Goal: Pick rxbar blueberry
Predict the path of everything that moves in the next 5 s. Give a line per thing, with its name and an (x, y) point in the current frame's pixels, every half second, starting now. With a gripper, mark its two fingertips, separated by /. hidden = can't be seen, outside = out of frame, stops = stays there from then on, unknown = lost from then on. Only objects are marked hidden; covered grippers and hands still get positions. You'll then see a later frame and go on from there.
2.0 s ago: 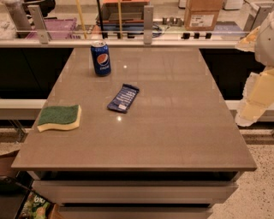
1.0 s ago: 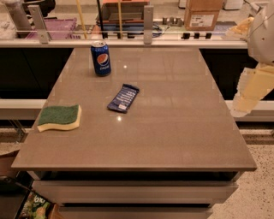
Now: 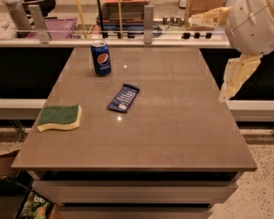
robot gripper: (189, 20)/(221, 101) (174, 19)/(218, 94) (170, 17)/(215, 90) (154, 14)/(201, 79) (141, 20)/(189, 77) (128, 30)/(178, 79) (116, 40)/(169, 82) (107, 50)/(161, 86) (101, 61)/(155, 91) (103, 69)/(157, 94) (105, 77)/(158, 97)

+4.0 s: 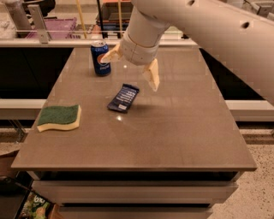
robot gripper: (101, 61)/(155, 91) (103, 69)/(157, 94) (105, 77)/(158, 97) (105, 82)/(157, 99) (100, 83)/(154, 98) (97, 84)/(151, 98) (100, 87)/(148, 100) (108, 92)/(142, 102) (113, 94)/(136, 101) (114, 94)/(132, 100) (114, 94)/(130, 99)

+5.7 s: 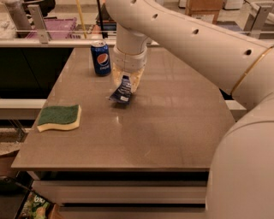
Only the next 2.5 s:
blue RXBAR blueberry bar: (123, 90) (129, 84) (135, 78) (138, 71) (139, 62) (141, 53)
robot gripper: (117, 87)/(133, 92) (123, 81)/(139, 87) (129, 73)/(144, 80) (132, 64)/(148, 72) (132, 54)/(150, 63) (134, 46)/(152, 55)

